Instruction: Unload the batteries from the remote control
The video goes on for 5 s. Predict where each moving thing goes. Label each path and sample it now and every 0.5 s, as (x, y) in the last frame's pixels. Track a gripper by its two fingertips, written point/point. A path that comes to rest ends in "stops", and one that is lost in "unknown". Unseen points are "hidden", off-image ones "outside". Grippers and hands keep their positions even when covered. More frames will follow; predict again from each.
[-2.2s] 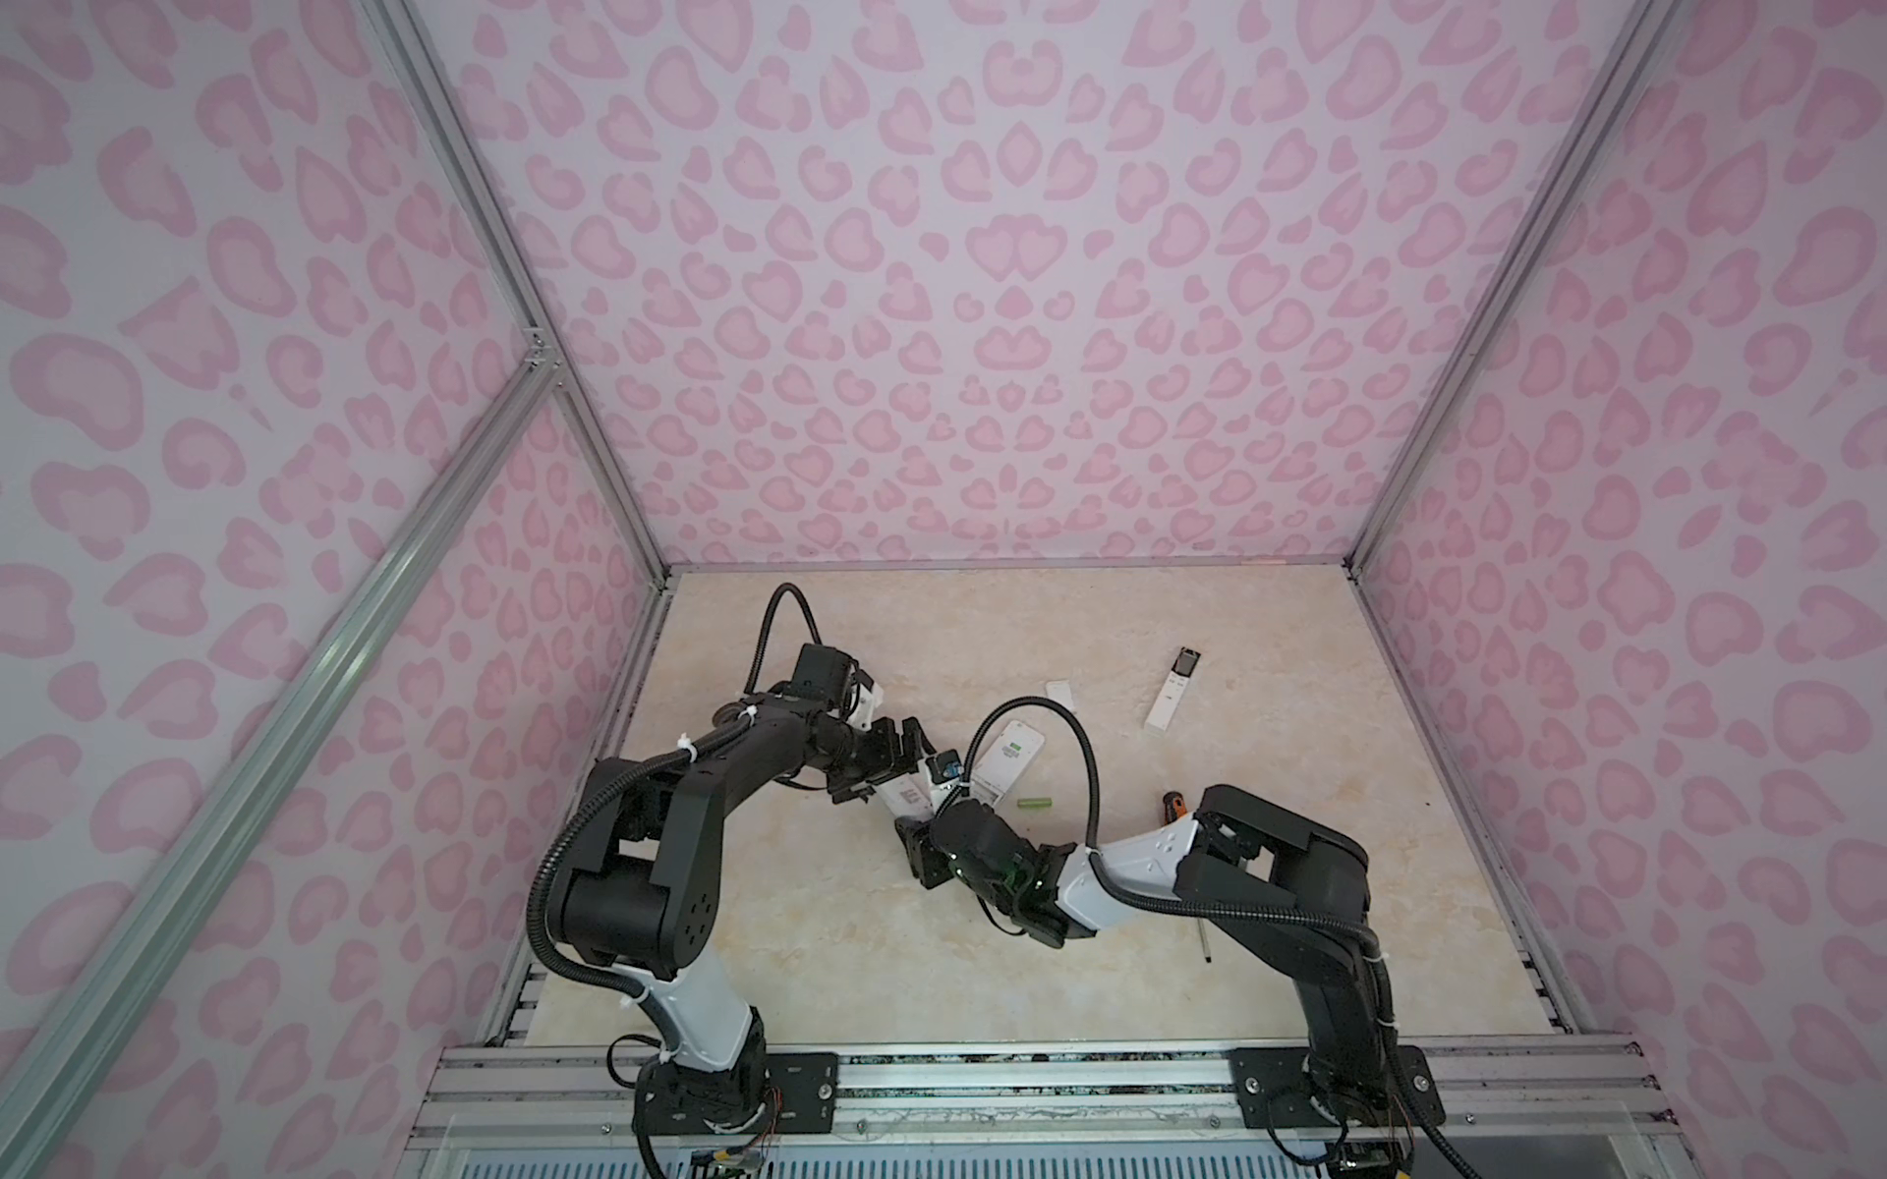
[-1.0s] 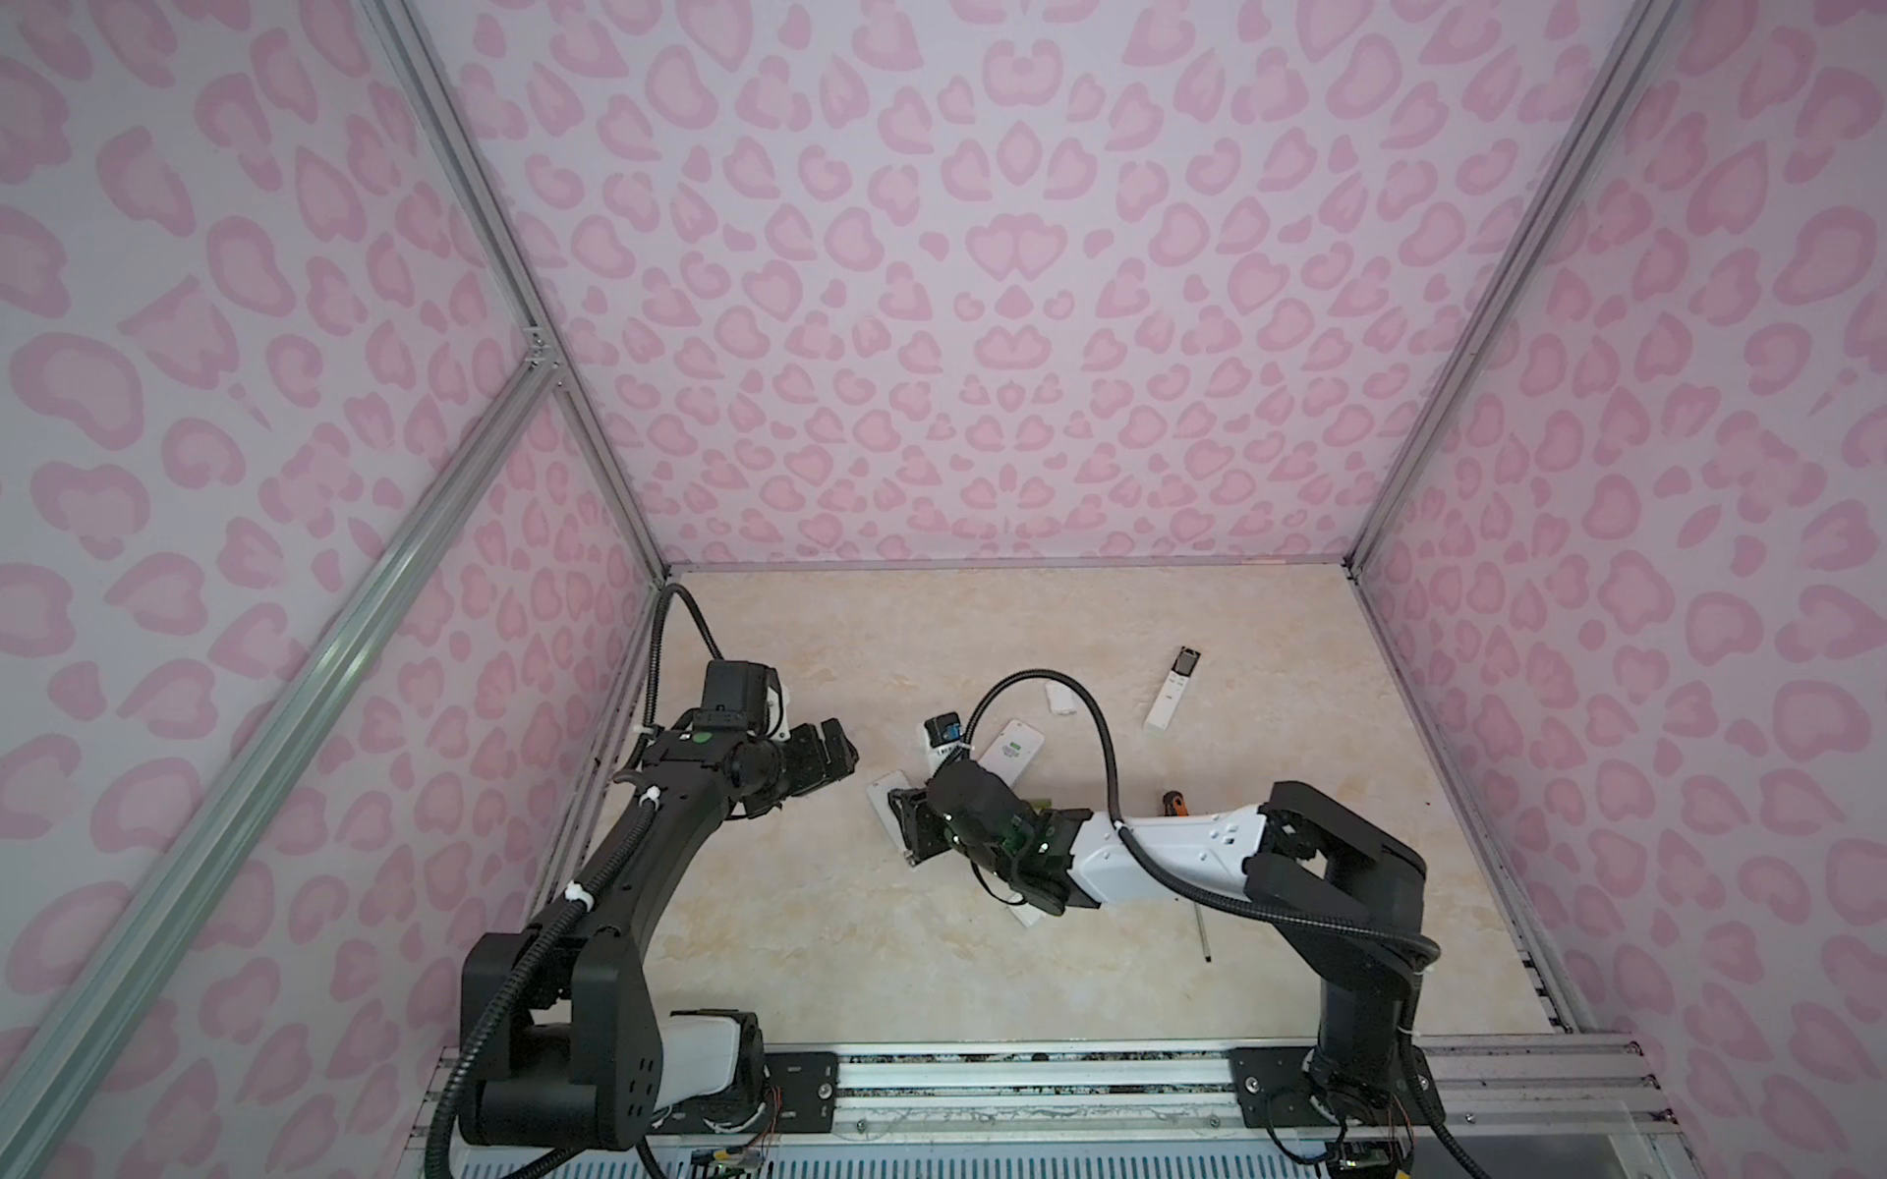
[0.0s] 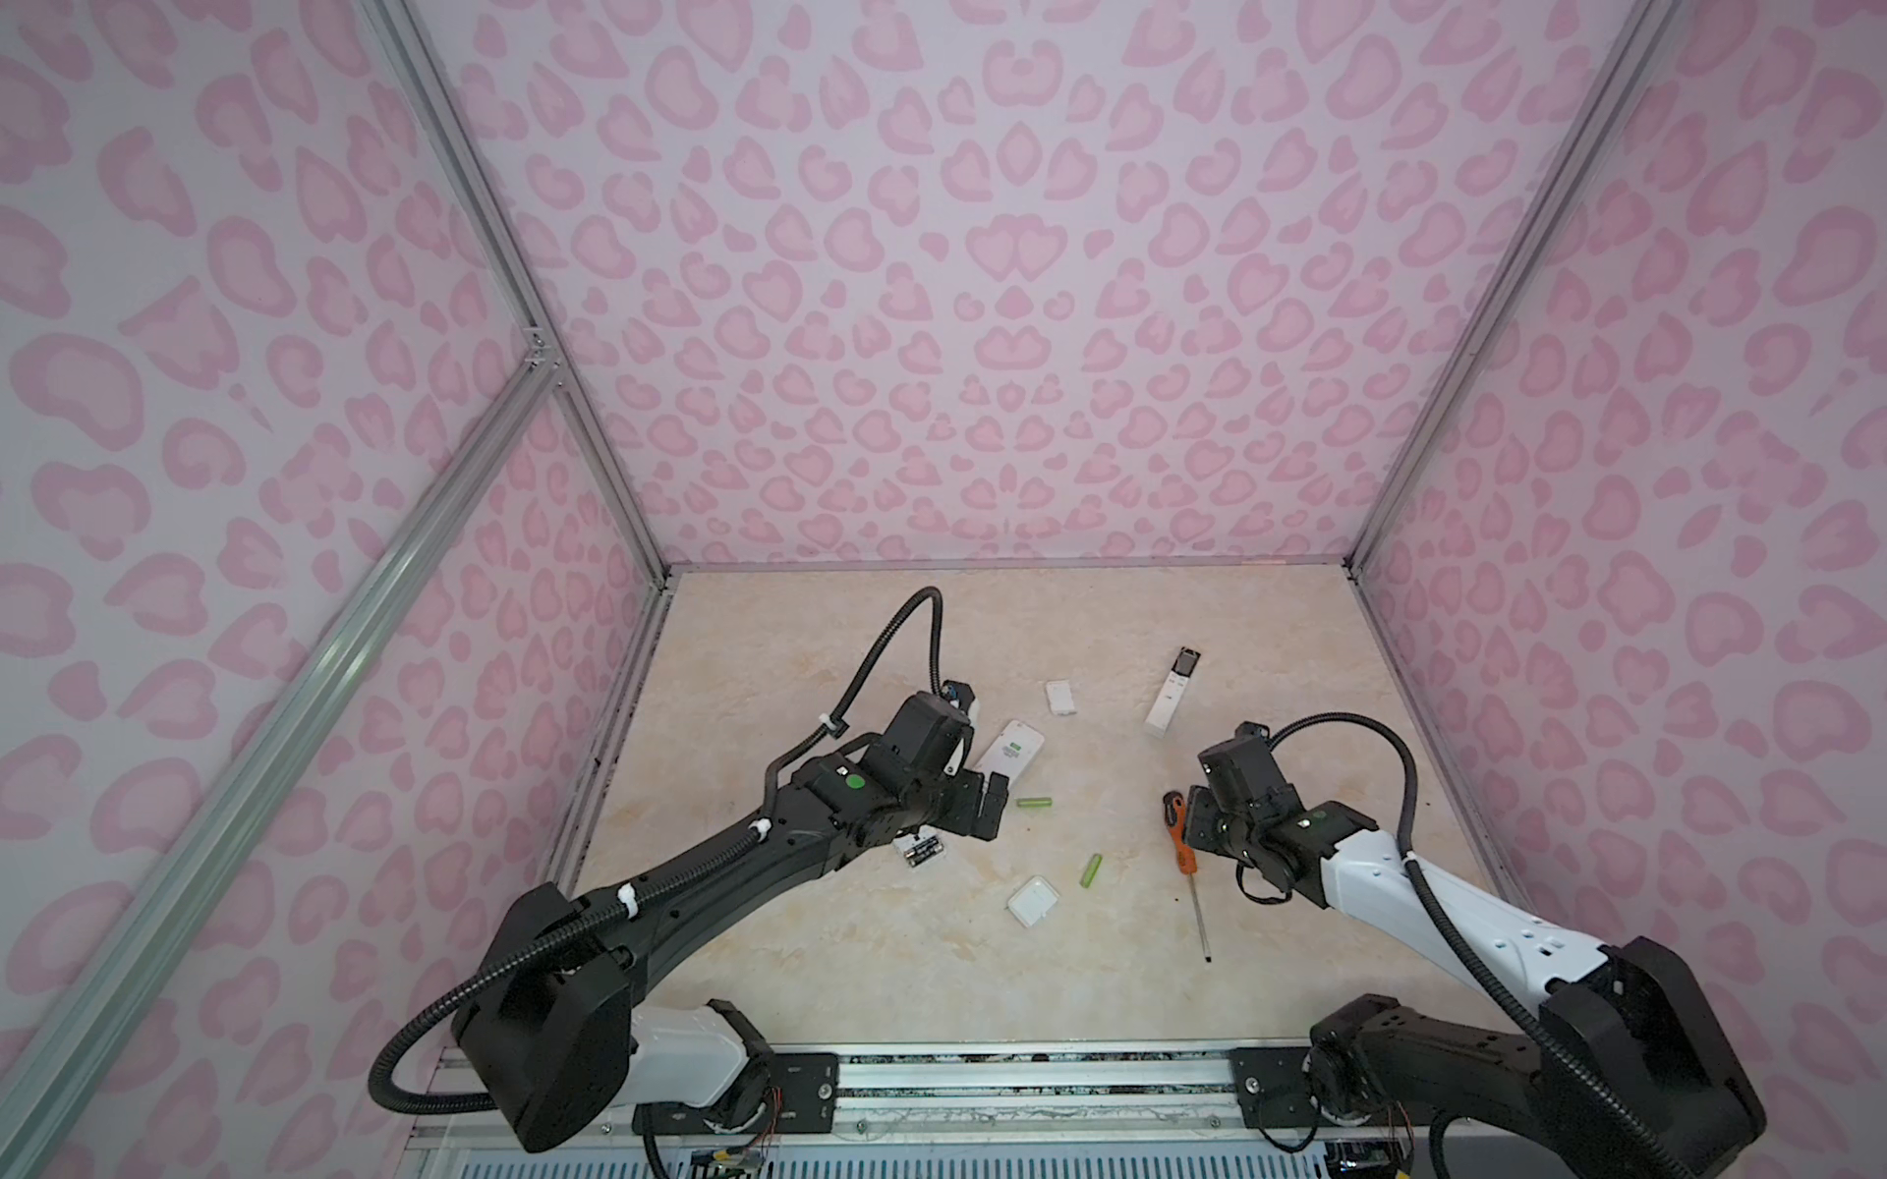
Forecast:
orange-handled screwdriver: (1188, 872) (1188, 875) (1186, 863) (1147, 819) (1103, 776) (1088, 756) (1078, 716) (1070, 707) (1063, 707) (1053, 712) (1043, 718)
robot's left gripper: (933, 776)/(1004, 797) (873, 754)/(950, 771) (883, 756)/(954, 773) (923, 754)/(989, 774) (1017, 786)/(1073, 810) (1073, 809)/(1088, 816) (1057, 783)/(1058, 784) (1058, 795)/(1059, 796) (996, 756)/(1026, 782) (1018, 775)/(1023, 779) (1013, 781)/(1016, 783)
robot's right gripper: (1189, 812)/(1234, 823) (1167, 808)/(1199, 814) (1178, 815)/(1189, 818) (1153, 739)/(1170, 744) (1095, 689)/(1110, 694) (1092, 683)/(1107, 689) (1096, 666)/(1132, 669) (1078, 681)/(1084, 681) (1061, 677)/(1073, 680) (1048, 689)/(1060, 694) (1032, 701)/(1042, 705)

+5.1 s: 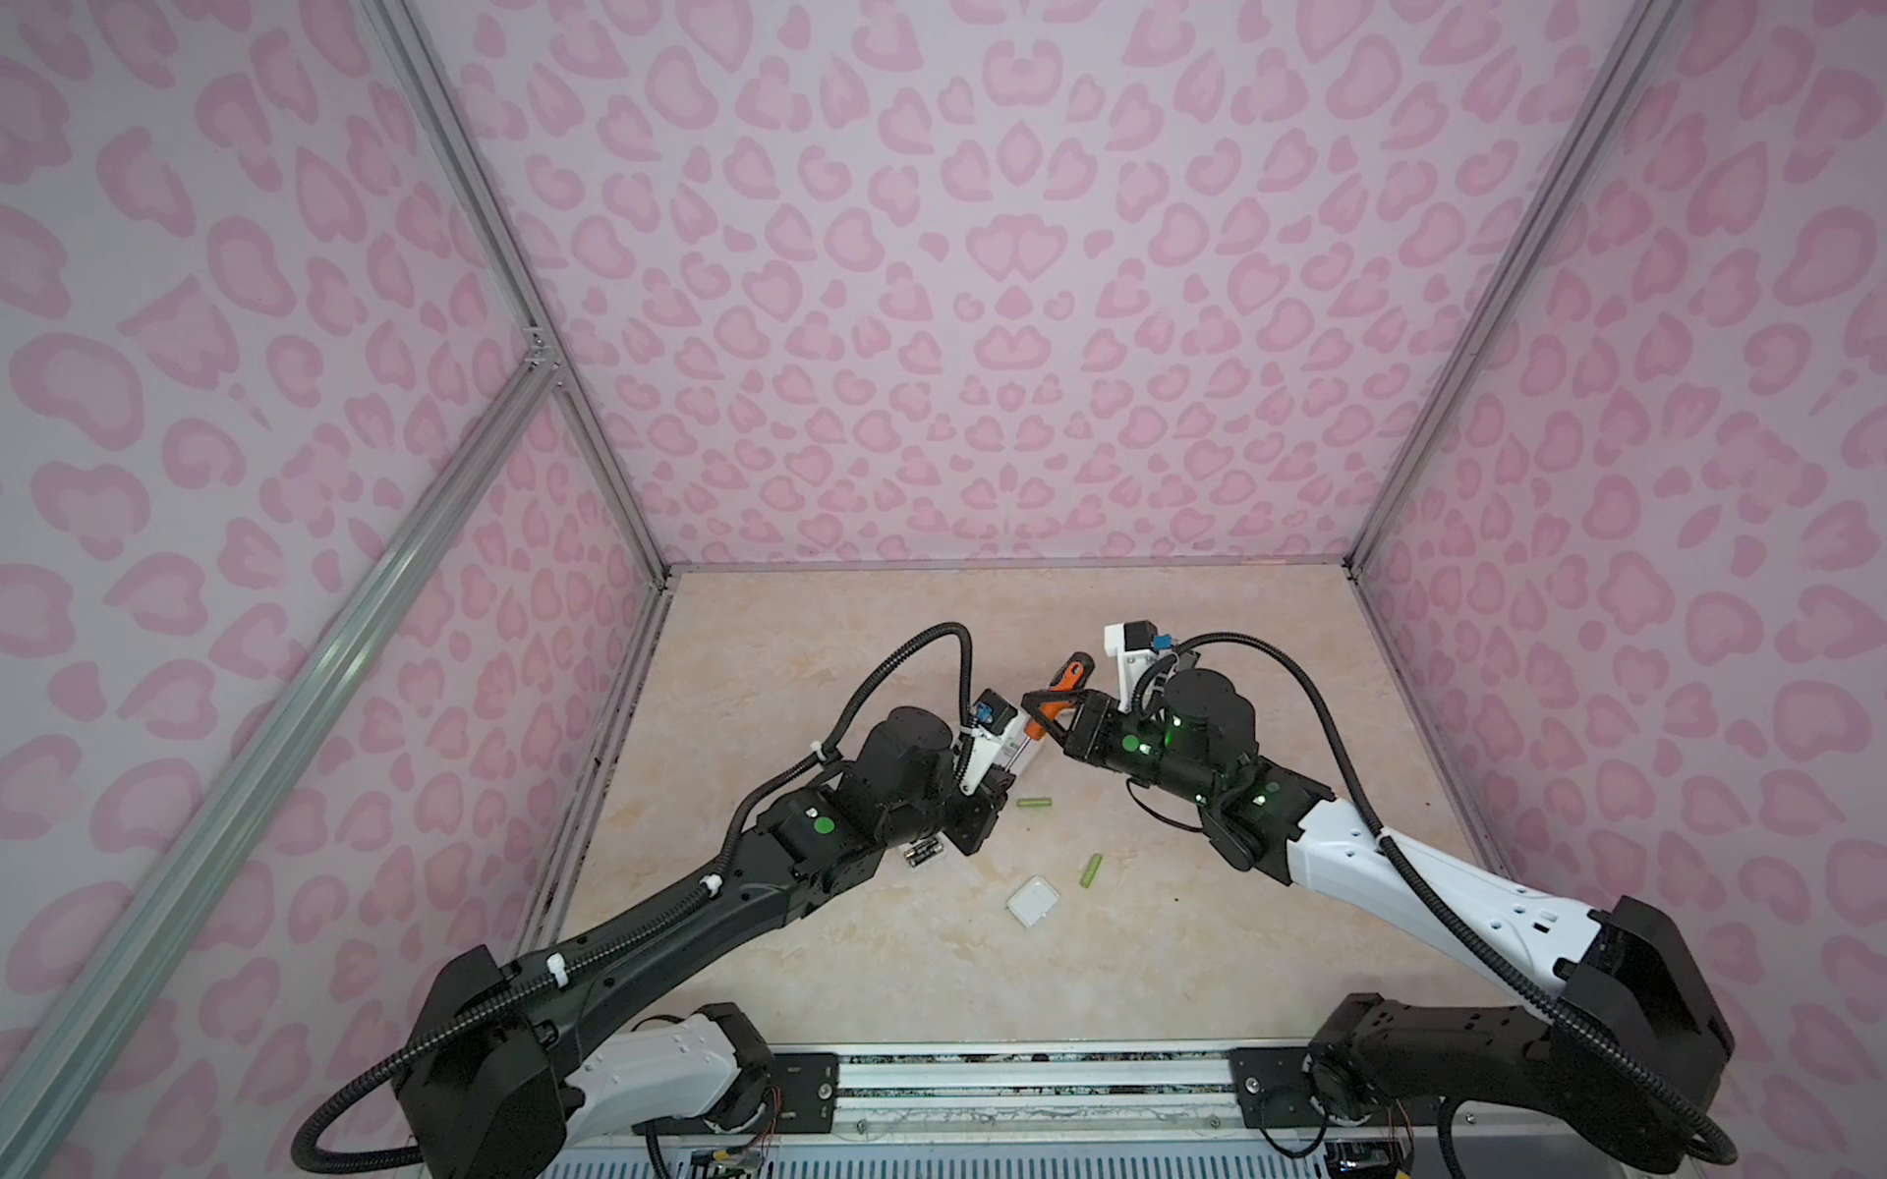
orange-handled screwdriver: (1041, 719) (1006, 729) (982, 747) (961, 767) (952, 778) (923, 779) (902, 783) stops
robot's left gripper: (1010, 778)/(1013, 780) (864, 739)/(921, 757) (840, 821)/(883, 802) (873, 827)/(897, 810) (915, 789)/(936, 777) (870, 787)/(893, 770) (869, 856)/(882, 844) (880, 873)/(881, 871) stops
robot's right gripper: (1031, 700)/(1036, 702) (1005, 695)/(1019, 694) (936, 731)/(950, 727) (934, 748)/(947, 744) (946, 760)/(959, 756) (906, 756)/(919, 749) (882, 769)/(894, 761) (878, 769)/(890, 761) (891, 760)/(903, 756) (891, 758)/(903, 753) (883, 749)/(895, 742)

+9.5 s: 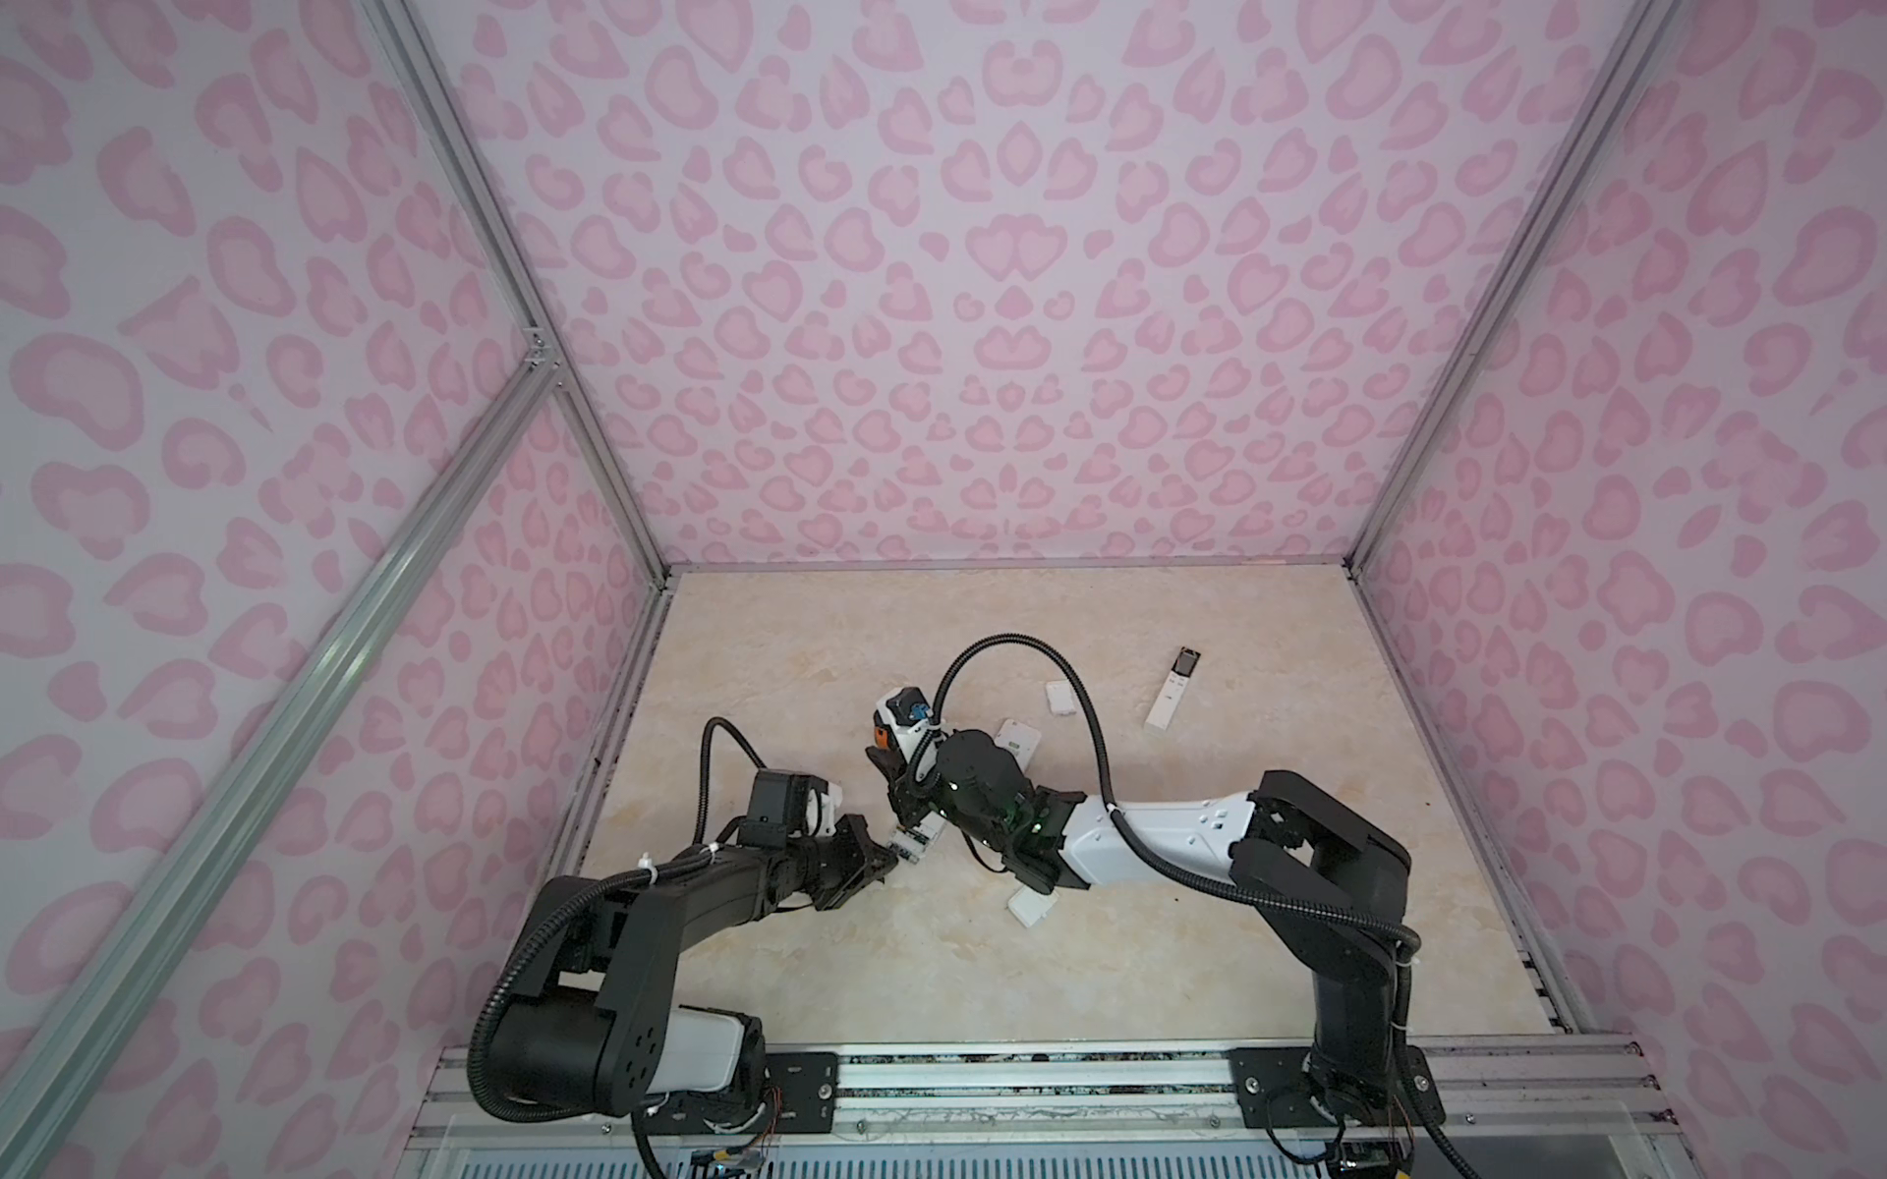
robot's right gripper: (870, 749)/(882, 739) (874, 758)/(886, 749) (875, 766)/(887, 755) (871, 769)/(882, 758) (872, 781)/(883, 770) (867, 763)/(878, 752) (870, 769)/(881, 757) (871, 781)/(882, 769) (889, 760)/(900, 751) (870, 778)/(881, 766) (854, 786)/(863, 772)

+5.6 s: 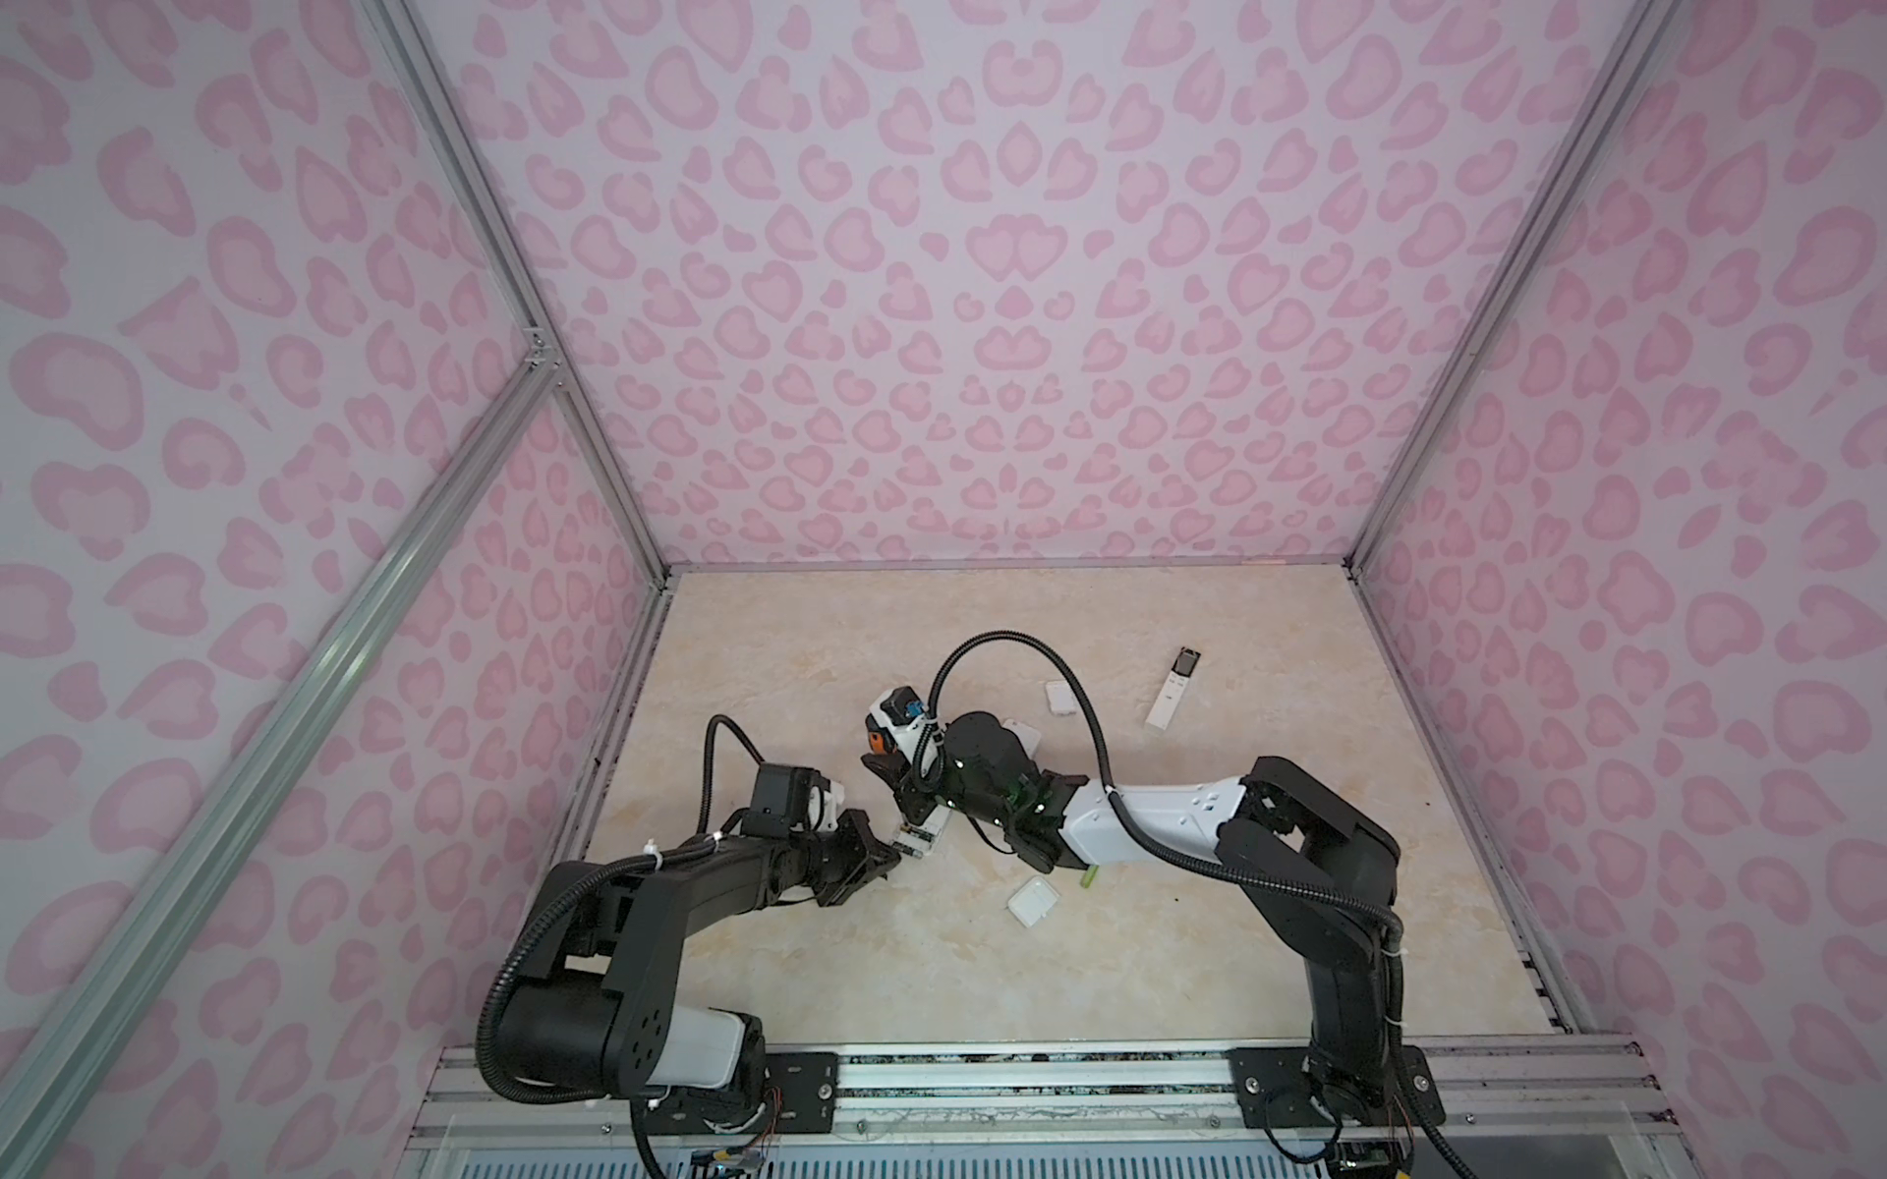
robot's right gripper: (867, 760)/(877, 749) (862, 774)/(872, 761) (875, 759)/(887, 749) (886, 749)/(898, 741) (865, 774)/(877, 762) (884, 748)/(896, 739) (890, 754)/(902, 745) (911, 751)/(924, 742) (900, 762)/(912, 751) stops

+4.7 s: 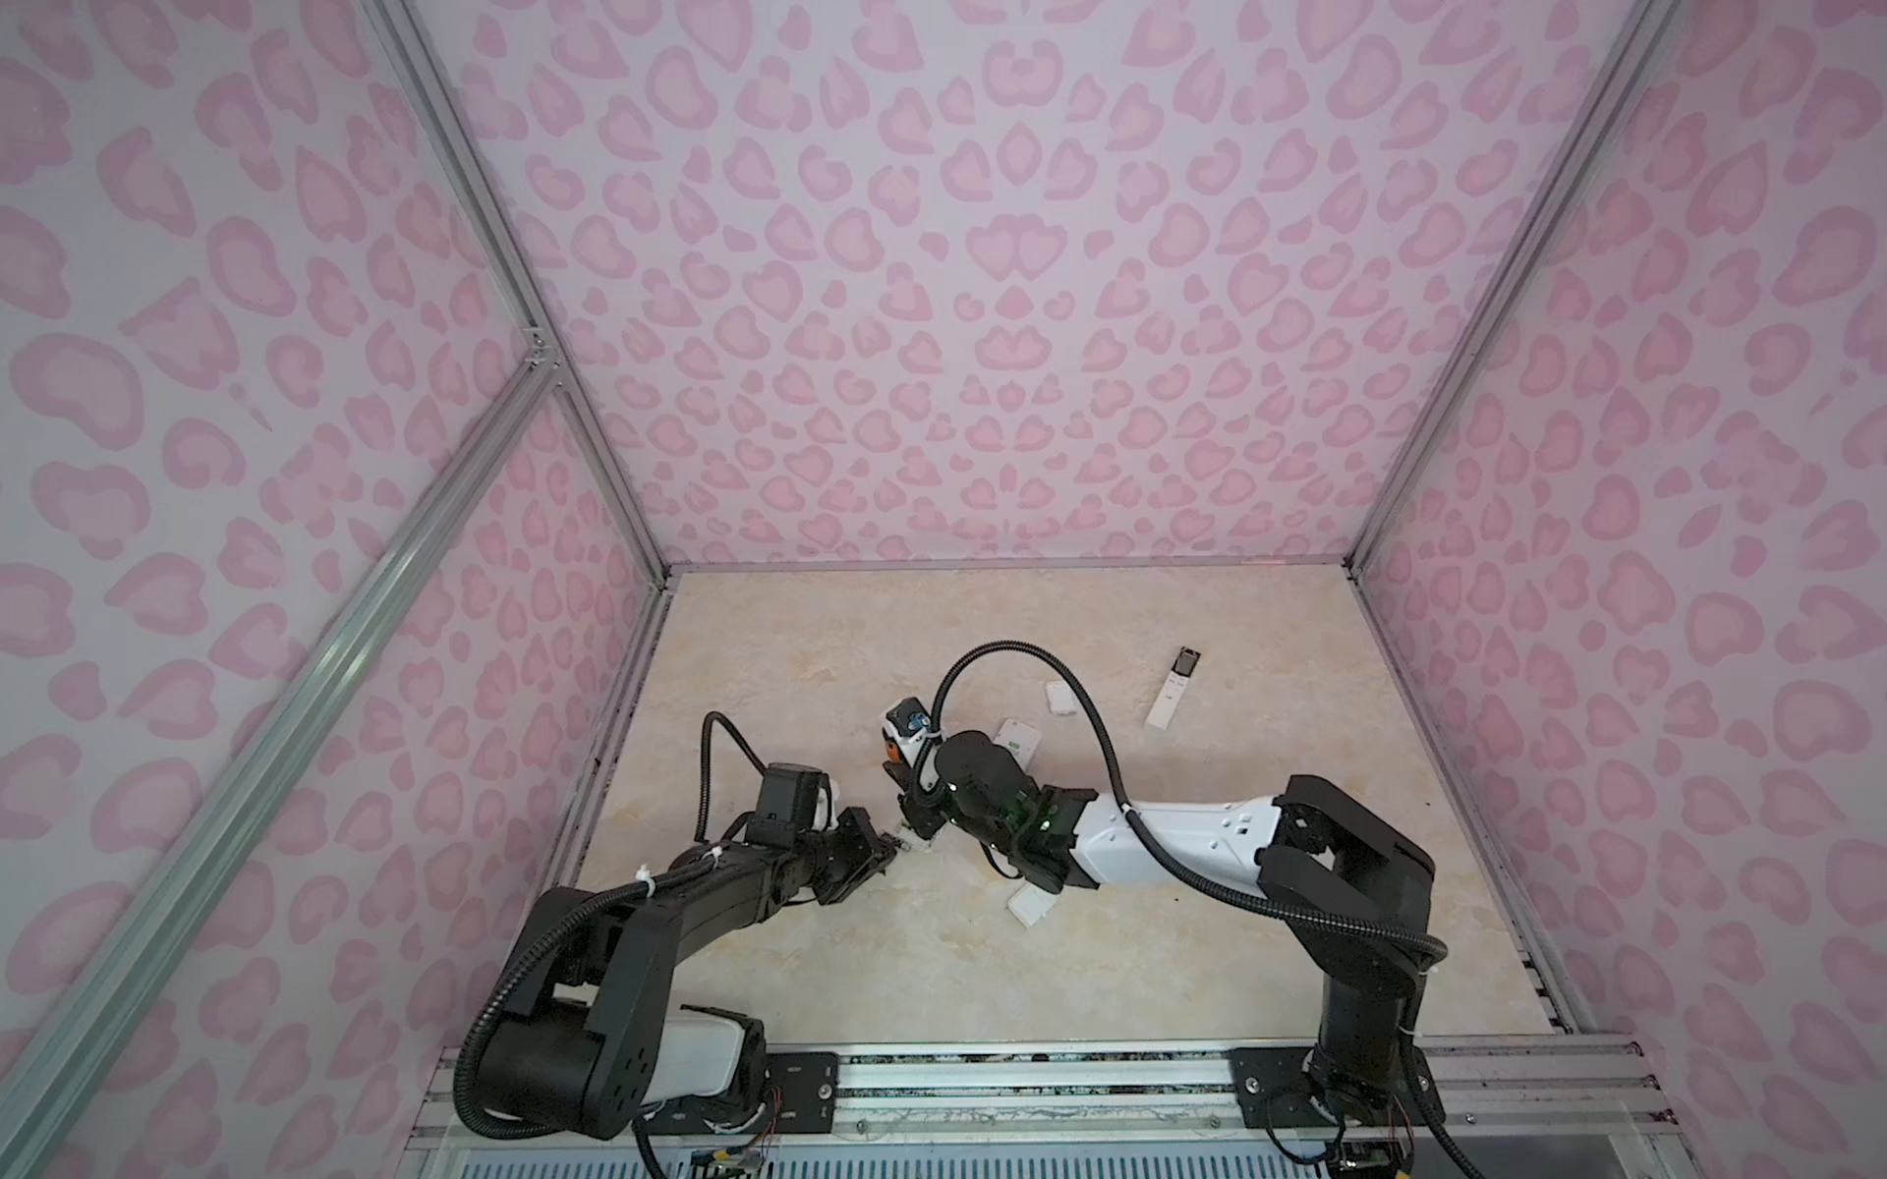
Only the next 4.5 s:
orange-handled screwdriver: (905, 784) (917, 776) (927, 769) (925, 764) (916, 763) (914, 767) (922, 771) (1083, 749) (1183, 816) (1207, 854)
robot's left gripper: (893, 852)/(893, 851) (895, 855)/(895, 855) (897, 854)/(898, 853) (895, 856)/(896, 856) (896, 864)/(896, 864) (892, 862)/(892, 862) (888, 862)/(889, 862) (874, 826)/(880, 822) (980, 761)/(1001, 758) (1046, 759)/(1077, 763)
robot's right gripper: (888, 764)/(900, 753) (895, 764)/(907, 755) (913, 753)/(925, 746) (908, 740)/(920, 735) (899, 746)/(910, 740) (896, 751)/(907, 744) (895, 750)/(906, 743) (1052, 706)/(1065, 705) (1196, 795)/(1211, 799) (1198, 819)/(1229, 831)

